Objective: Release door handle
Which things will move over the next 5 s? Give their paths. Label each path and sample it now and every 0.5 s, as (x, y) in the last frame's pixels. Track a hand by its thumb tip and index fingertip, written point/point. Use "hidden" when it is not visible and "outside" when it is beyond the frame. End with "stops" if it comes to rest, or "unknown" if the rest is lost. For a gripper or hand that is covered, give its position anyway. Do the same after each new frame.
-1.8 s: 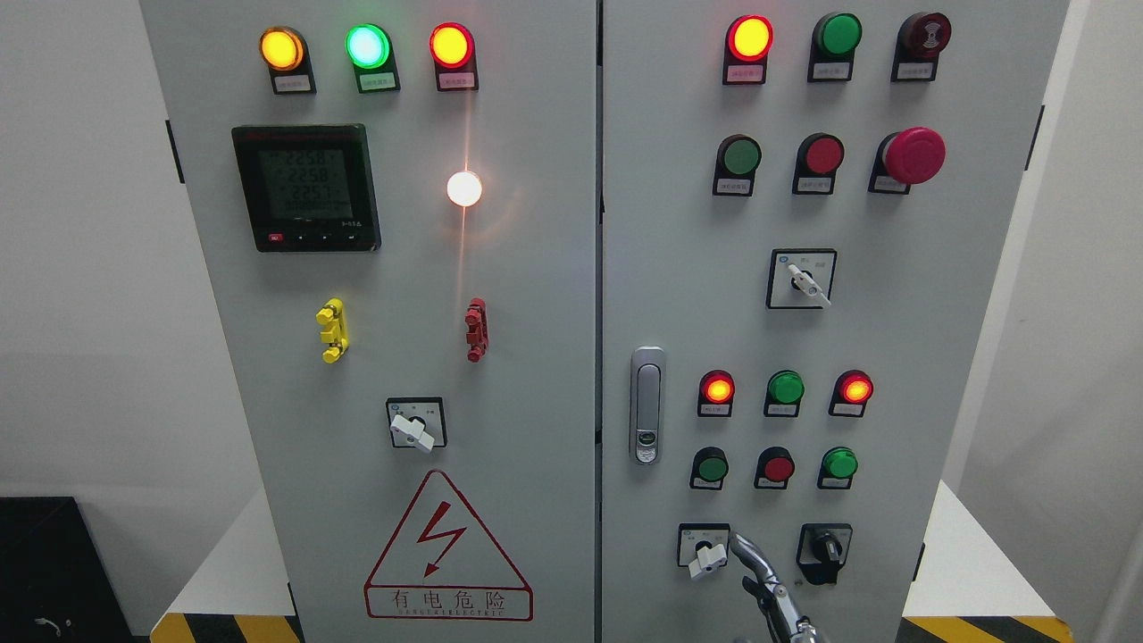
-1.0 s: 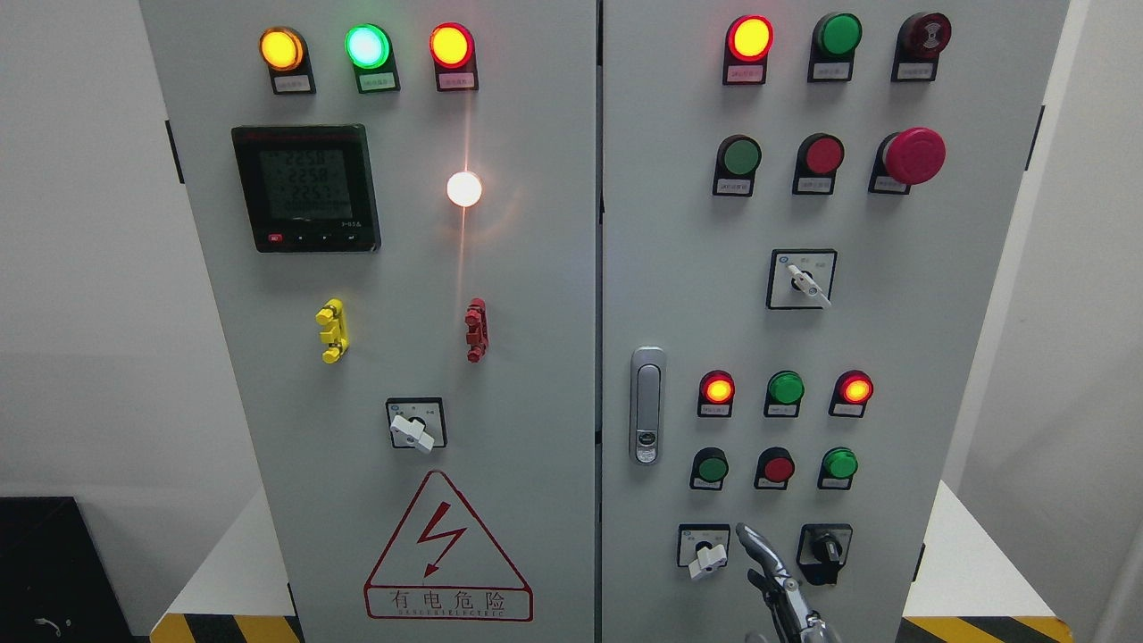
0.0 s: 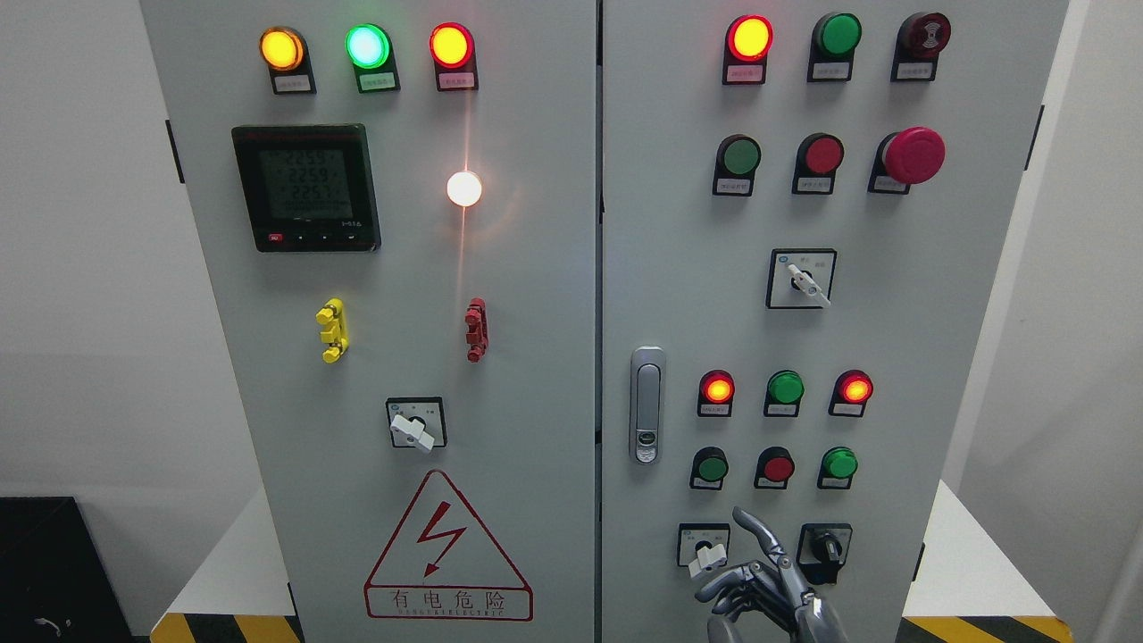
grey robot hand: (716, 620)/(736, 509) (685, 592)/(718, 480) (656, 567)/(701, 455) (637, 557)/(676, 446) (618, 547)/(648, 438) (611, 539)/(645, 436) (606, 534)/(644, 436) stops

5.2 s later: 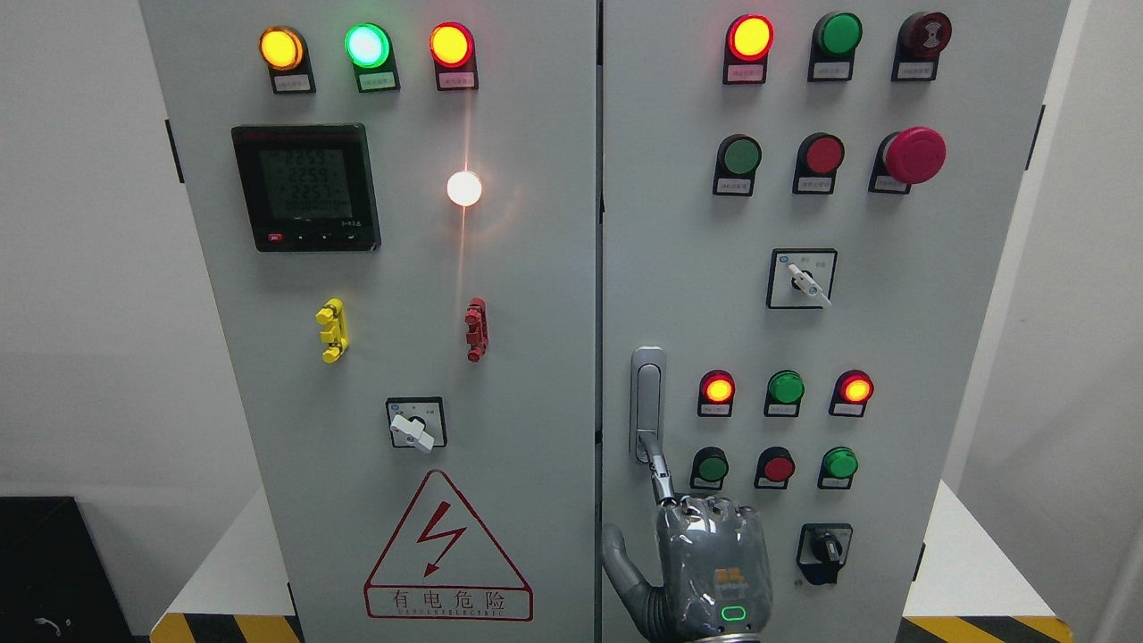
robot's right hand: (641, 541) (641, 542) (640, 544) (640, 549) (640, 552) stops

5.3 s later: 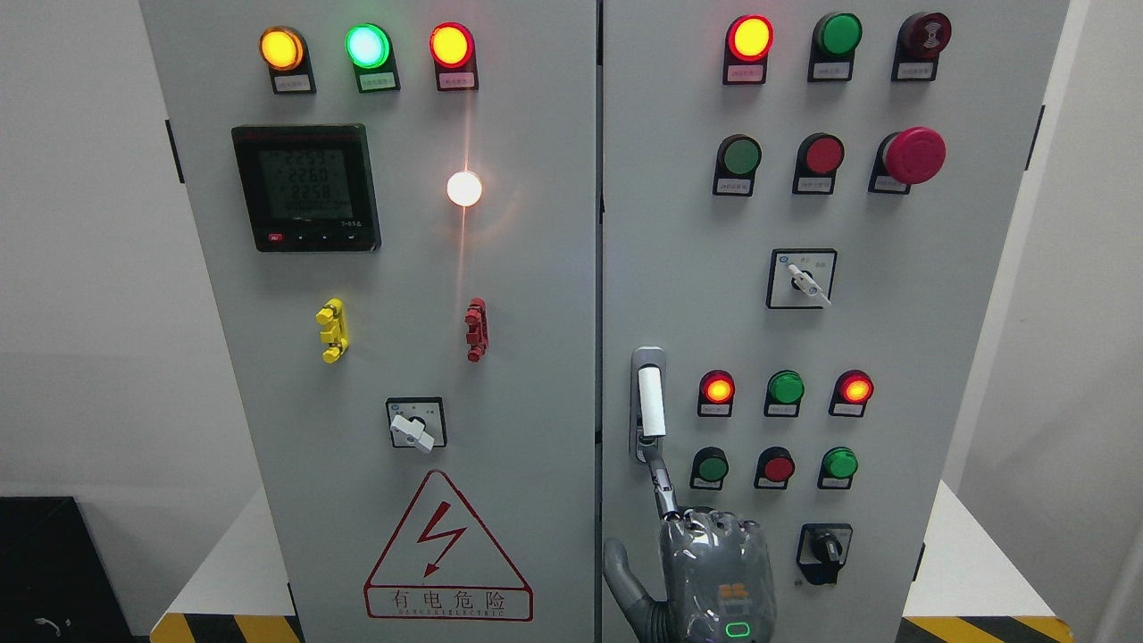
grey robot hand: (611, 541)/(648, 445) (610, 536)/(647, 489) (604, 533)/(652, 502) (595, 532)/(663, 493) (600, 507)/(667, 470) (604, 482)/(671, 446) (615, 458)/(678, 423) (626, 439)/(685, 407) (634, 431)/(691, 402) stops

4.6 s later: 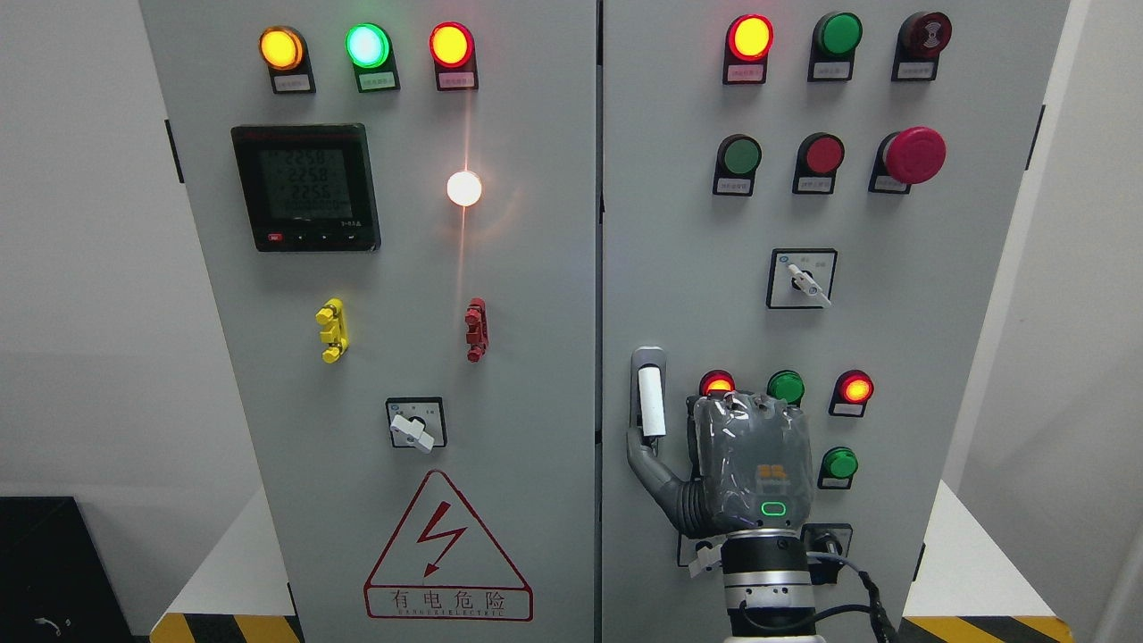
grey robot hand: (634, 429)/(691, 402) (632, 427)/(691, 400) (630, 427)/(693, 398) (630, 427)/(693, 398) (634, 425)/(695, 398) (636, 423)/(697, 398) (639, 422)/(700, 398) (642, 421)/(705, 398) (645, 420)/(711, 398) stops

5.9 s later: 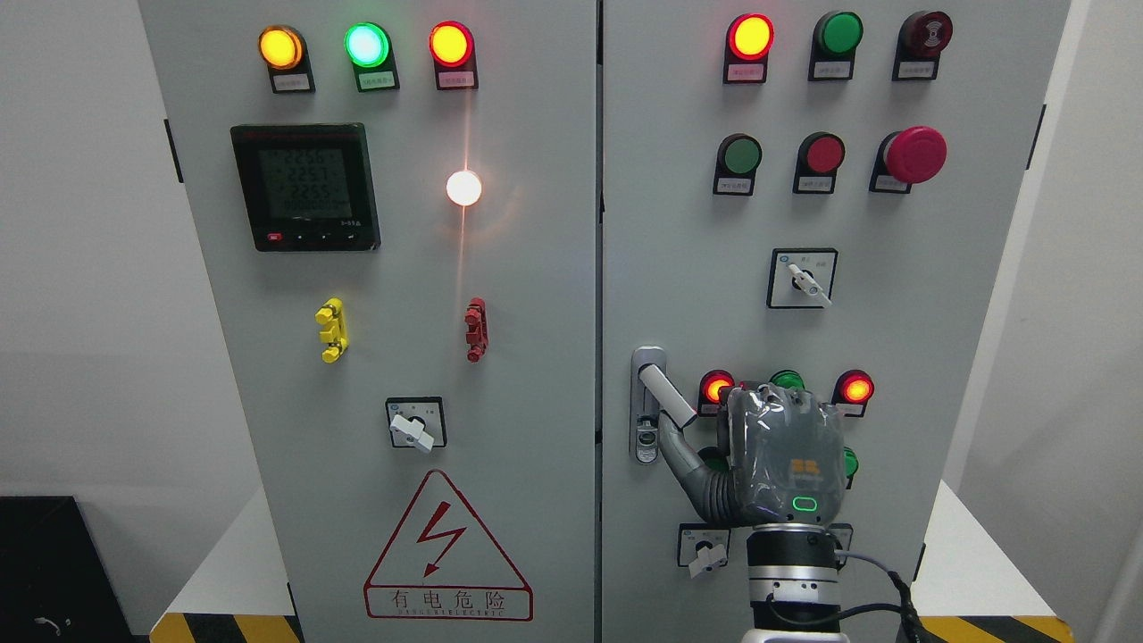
grey robot hand: (663, 416)/(725, 393) (667, 413)/(728, 392) (671, 411)/(731, 390) (675, 409)/(732, 389) (677, 409)/(733, 389) (679, 407)/(736, 387) stops

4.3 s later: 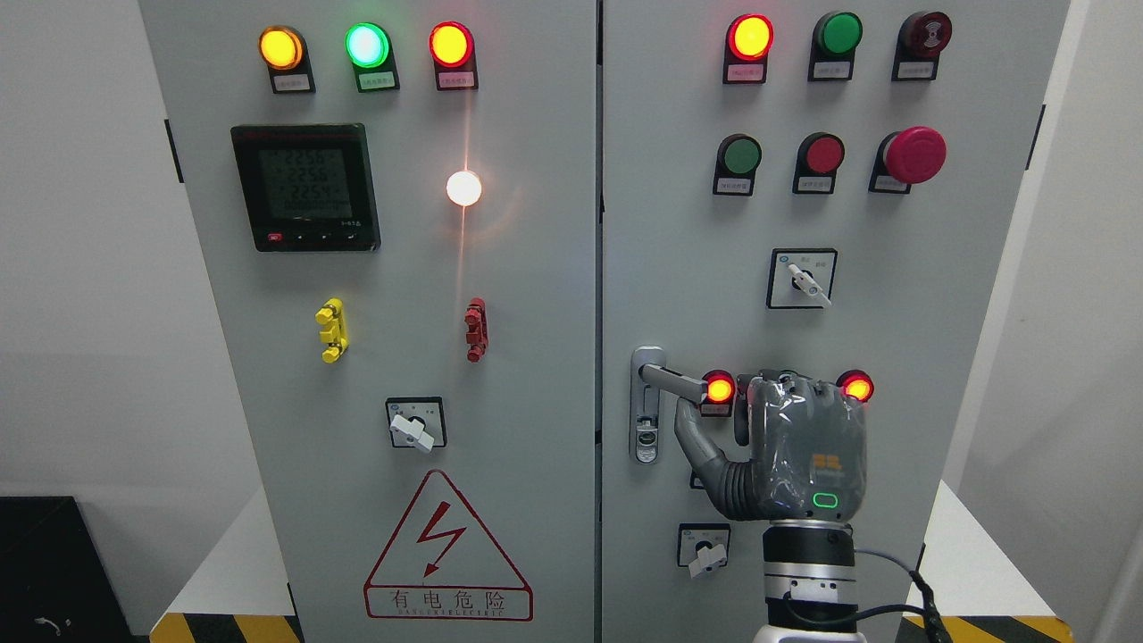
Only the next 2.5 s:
grey robot hand: (682, 400)/(741, 384) (684, 400)/(741, 384) (688, 405)/(743, 389) (691, 427)/(746, 404) (710, 459)/(756, 427) (734, 479)/(773, 422)

